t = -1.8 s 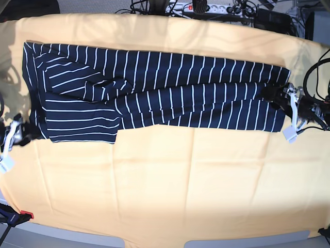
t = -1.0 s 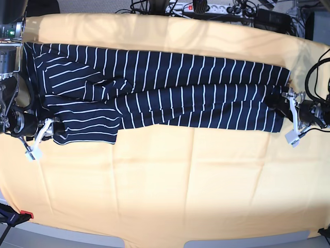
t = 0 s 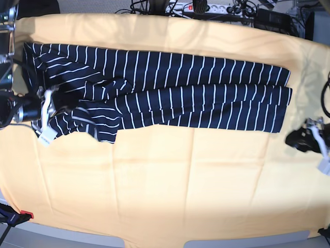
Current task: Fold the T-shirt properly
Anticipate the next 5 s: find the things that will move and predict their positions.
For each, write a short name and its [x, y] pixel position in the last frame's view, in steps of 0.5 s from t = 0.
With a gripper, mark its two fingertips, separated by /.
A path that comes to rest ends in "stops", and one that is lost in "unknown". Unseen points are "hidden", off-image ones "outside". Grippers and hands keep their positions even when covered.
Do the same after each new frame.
navy striped T-shirt: [149, 90] [149, 90] [150, 89] [148, 87] [147, 85] [146, 84] [147, 85] [149, 87] stops
robot's left gripper: [297, 148]/[286, 141] [316, 163]/[305, 159] [317, 163]/[306, 159] [319, 164]/[308, 160] [319, 164]/[308, 160] [319, 164]/[308, 160] [319, 164]/[308, 160] [312, 156]/[301, 151] stops
robot's right gripper: [80, 107]/[79, 108] [71, 72]/[71, 73] [62, 43]/[61, 44] [60, 30]/[60, 31] [68, 8]/[68, 9] [60, 14]/[60, 15] [63, 13]/[62, 14] [60, 62]/[59, 63] [49, 88]/[48, 89] [47, 89]/[46, 90] [33, 100]/[28, 102]

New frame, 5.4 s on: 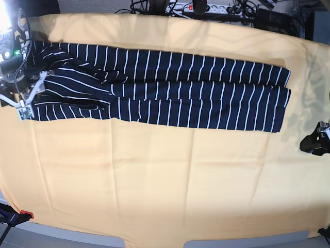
robot's left gripper: [312, 153]/[302, 149] [328, 161]/[318, 157] [327, 158]/[317, 155] outside/[322, 125] [319, 100]/[311, 100] [300, 95]/[293, 95] [294, 104]/[286, 105] [272, 101]/[265, 102] [283, 106]/[273, 108] [270, 100]/[263, 101] [257, 101]/[249, 102]
robot's right gripper: [37, 102]/[20, 107] [70, 90]/[69, 91] [74, 79]/[73, 80] [59, 83]/[59, 83] [58, 89]/[50, 92] [58, 84]/[50, 87] stops

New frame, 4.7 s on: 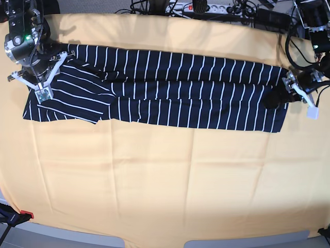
navy striped T-shirt: [151, 88] [151, 88] [169, 87] [173, 87] [158, 87] [139, 87] [134, 87] stops
robot's left gripper: [272, 103]/[264, 104] [254, 100]/[248, 100] [281, 103]/[280, 103] [285, 105]/[285, 104] [242, 111]/[241, 109] [190, 109]/[189, 108] [173, 115]/[166, 106] [167, 106]/[156, 95] [156, 103]/[146, 90] [163, 109]/[151, 98] [157, 111]/[146, 97]
robot's right gripper: [58, 83]/[50, 86] [58, 83]/[50, 86] [60, 82]/[52, 85] [68, 82]/[60, 86] [75, 81]/[67, 84] [76, 77]/[68, 81] stops

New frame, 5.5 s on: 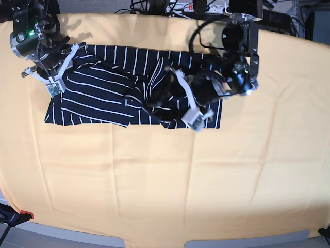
robot's left gripper: [165, 119]/[151, 105] [184, 130]/[184, 130] [180, 113]/[180, 113] [154, 135]/[154, 135] [197, 138]/[197, 138] [191, 105]/[190, 104] [153, 71]/[153, 70] [195, 100]/[194, 100] [214, 97]/[213, 96] [211, 96]/[211, 96] [212, 100]/[212, 99]
robot's right gripper: [75, 76]/[68, 79] [76, 77]/[68, 80] [76, 77]/[68, 81] [76, 77]/[68, 81] [76, 77]/[68, 81] [76, 79]/[68, 82] [76, 79]/[68, 82] [57, 100]/[38, 105] [52, 88]/[38, 87] [80, 81]/[71, 82] [76, 83]/[75, 83]

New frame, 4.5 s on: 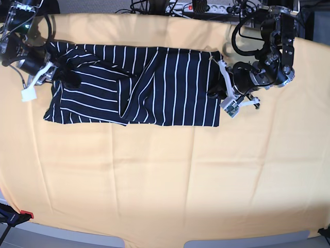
navy striped T-shirt: [132, 85] [132, 85] [100, 91] [108, 93] [132, 92] [146, 90] [153, 88] [153, 88] stops
robot's left gripper: [211, 96]/[211, 96] [212, 100]/[212, 99] [249, 123]/[248, 123] [245, 113]/[245, 113] [241, 111]/[240, 111] [240, 111]/[240, 111] [234, 110]/[234, 110] [184, 81]/[184, 81] [153, 65]/[153, 65] [152, 43]/[152, 43] [162, 47]/[162, 47]
robot's right gripper: [80, 81]/[71, 82] [76, 83]/[75, 83] [36, 105]/[34, 105] [70, 99]/[67, 100] [140, 90]/[137, 93] [187, 84]/[175, 99] [184, 105]/[164, 133] [130, 135]/[130, 135] [122, 139]/[122, 139] [126, 138]/[125, 139] [128, 149]/[127, 149]

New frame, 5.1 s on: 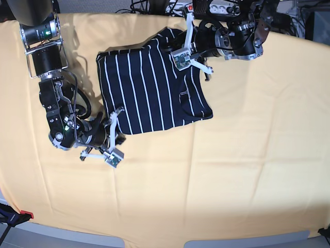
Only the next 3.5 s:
navy striped T-shirt: [152, 86] [152, 89] [153, 93] [158, 100] stops
robot's left gripper: [164, 50]/[164, 49] [180, 61]/[180, 61] [192, 121]/[191, 121] [170, 152]/[169, 151] [220, 178]/[220, 177] [216, 94]/[216, 93] [233, 15]/[233, 15] outside
robot's right gripper: [128, 142]/[127, 142] [118, 116]/[118, 116] [118, 78]/[118, 78] [131, 65]/[130, 65] [96, 105]/[95, 105] [77, 78]/[77, 78] [58, 16]/[57, 17] outside

